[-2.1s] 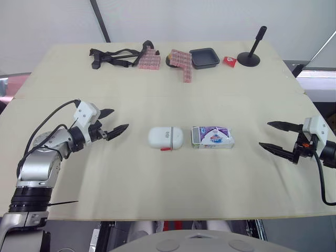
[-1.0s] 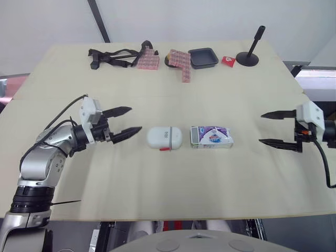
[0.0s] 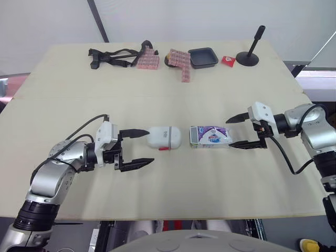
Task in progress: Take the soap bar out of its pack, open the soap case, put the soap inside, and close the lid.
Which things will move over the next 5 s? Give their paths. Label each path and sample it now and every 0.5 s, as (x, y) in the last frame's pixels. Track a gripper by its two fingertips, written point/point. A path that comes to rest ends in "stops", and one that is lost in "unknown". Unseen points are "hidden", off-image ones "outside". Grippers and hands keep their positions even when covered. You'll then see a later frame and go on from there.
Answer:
purple and white soap pack: (212, 137) (212, 137) (212, 137) (211, 137) (210, 136) (209, 135) (217, 132) (232, 135) (250, 129) (269, 113) (274, 109)
green soap bar: hidden hidden hidden hidden hidden (200, 137) (206, 134) (212, 136) (215, 137) stops
right gripper: (225, 122)/(228, 145) (221, 125)/(224, 148) (219, 125)/(221, 148) (219, 125)/(220, 146) (221, 126)/(220, 143) (223, 127)/(220, 140) (232, 123)/(230, 137) (246, 126)/(244, 140) (266, 122)/(262, 135) (283, 113)/(276, 122) (282, 113)/(274, 118)

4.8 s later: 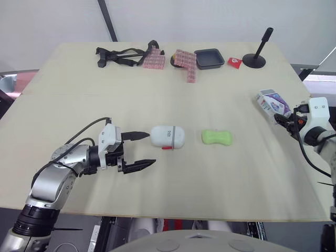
purple and white soap pack: (274, 106) (274, 114) stops
left gripper: (150, 135)/(156, 160) (153, 134)/(159, 161) (153, 134)/(159, 160) (152, 134)/(158, 160) (153, 133)/(158, 158) (147, 127)/(148, 152) (153, 124)/(152, 147) (157, 125)/(156, 148) (158, 126)/(157, 148) stops
right gripper: (282, 110)/(274, 115) (282, 117)/(273, 123) (287, 113)/(268, 123) (286, 93)/(262, 102) (243, 125)/(238, 148) (235, 138)/(236, 166) (236, 142)/(238, 170) (236, 141)/(237, 169) (236, 141)/(237, 168) (236, 140)/(237, 167) (235, 137)/(236, 164)

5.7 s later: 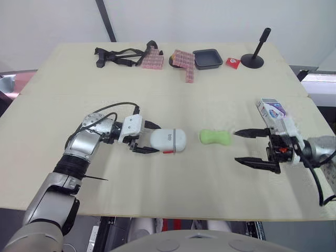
purple and white soap pack: (273, 114) (274, 115) (279, 118) stops
white soap case body: (163, 141) (168, 134) (175, 132) (176, 132) (177, 132) (179, 133) (180, 134) (177, 138) (175, 141) (173, 143) (171, 141)
white soap case lid: (181, 140) (187, 134) (195, 131) (196, 131) (197, 131) (200, 132) (203, 133) (227, 133) (252, 133) (258, 134) (256, 134)
grey ribbed soap tray: hidden hidden hidden hidden hidden hidden (184, 134) (182, 138) (179, 141) (177, 143) (176, 141)
left gripper: (161, 128)/(160, 151) (165, 122)/(165, 147) (171, 120)/(173, 146) (172, 120)/(174, 146) (174, 120)/(176, 146) (175, 121)/(177, 147) (175, 121)/(177, 149) (173, 125)/(174, 152) (170, 129)/(171, 155) (168, 130)/(168, 156) (167, 129)/(167, 154)
right gripper: (234, 133)/(234, 159) (216, 133)/(214, 143) (198, 134)/(196, 132) (194, 132)/(191, 129) (193, 133)/(190, 131) (196, 134)/(193, 132) (201, 134)/(197, 133) (226, 132)/(221, 136) (252, 130)/(246, 139) (260, 129)/(252, 140) (254, 122)/(246, 136)

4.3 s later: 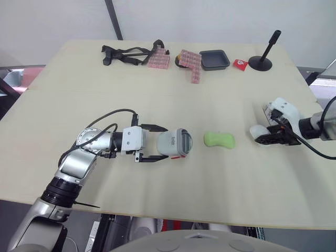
white soap case body: (173, 143) (172, 142) (170, 139) (165, 134) (158, 132) (155, 131) (152, 130) (150, 130) (153, 131) (156, 134) (148, 137)
white soap case lid: (260, 134) (255, 135) (256, 134) (253, 133) stops
grey ribbed soap tray: (177, 143) (177, 142) (174, 139) (169, 134) (162, 133) (158, 132) (159, 132) (161, 134) (168, 137) (175, 139) (176, 142)
left gripper: (169, 130)/(169, 156) (167, 130)/(168, 156) (165, 127)/(166, 152) (161, 123)/(161, 146) (157, 121)/(152, 143) (153, 120)/(148, 140) (151, 119)/(147, 139) (149, 118)/(144, 138) (152, 119)/(147, 139) (155, 122)/(150, 142) (146, 125)/(141, 145)
right gripper: (262, 130)/(255, 140) (257, 128)/(249, 139) (251, 121)/(243, 138) (243, 144)/(243, 170) (243, 150)/(242, 177) (241, 151)/(240, 177) (240, 150)/(239, 177) (240, 151)/(239, 177) (241, 152)/(240, 178) stops

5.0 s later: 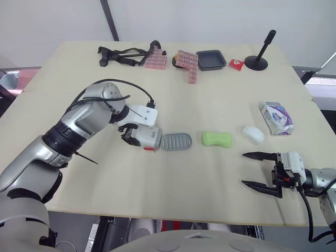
green soap bar: (217, 139) (216, 139) (216, 139) (215, 139) (215, 139) (215, 139) (215, 139) (215, 139) (215, 139) (204, 130) (180, 133)
left gripper: (145, 125)/(141, 145) (148, 121)/(146, 142) (150, 116)/(151, 138) (153, 112)/(155, 135) (139, 118)/(144, 140) (125, 125)/(132, 146) (124, 132)/(131, 154) (128, 138)/(135, 162) (130, 142)/(135, 168) (129, 142)/(134, 168) (128, 139)/(133, 165)
right gripper: (242, 155)/(242, 181) (242, 151)/(241, 177) (242, 147)/(241, 173) (242, 143)/(240, 169) (238, 135)/(238, 162) (235, 128)/(236, 154) (220, 127)/(220, 152) (211, 130)/(210, 150) (212, 131)/(210, 146) (201, 123)/(199, 137) (177, 126)/(176, 140)

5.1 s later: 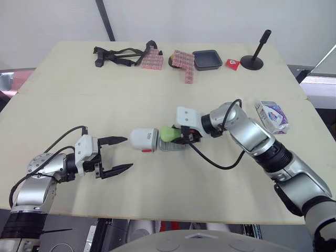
green soap bar: (175, 134) (173, 139) (173, 141) stops
left gripper: (128, 139)/(133, 164) (128, 138)/(133, 163) (127, 135)/(133, 160) (127, 130)/(132, 154) (137, 123)/(137, 147) (144, 123)/(142, 146) (148, 123)/(144, 146) (148, 125)/(144, 149) (148, 127)/(144, 150) (147, 128)/(144, 150) (147, 130)/(143, 153)
right gripper: (172, 127)/(171, 142) (170, 129)/(168, 147) (172, 130)/(169, 152) (181, 131)/(181, 154) (200, 132)/(197, 157) (213, 140)/(206, 163) (219, 145)/(210, 167) (220, 146)/(212, 169) (220, 147)/(212, 170) (215, 144)/(208, 167) (191, 126)/(189, 151)

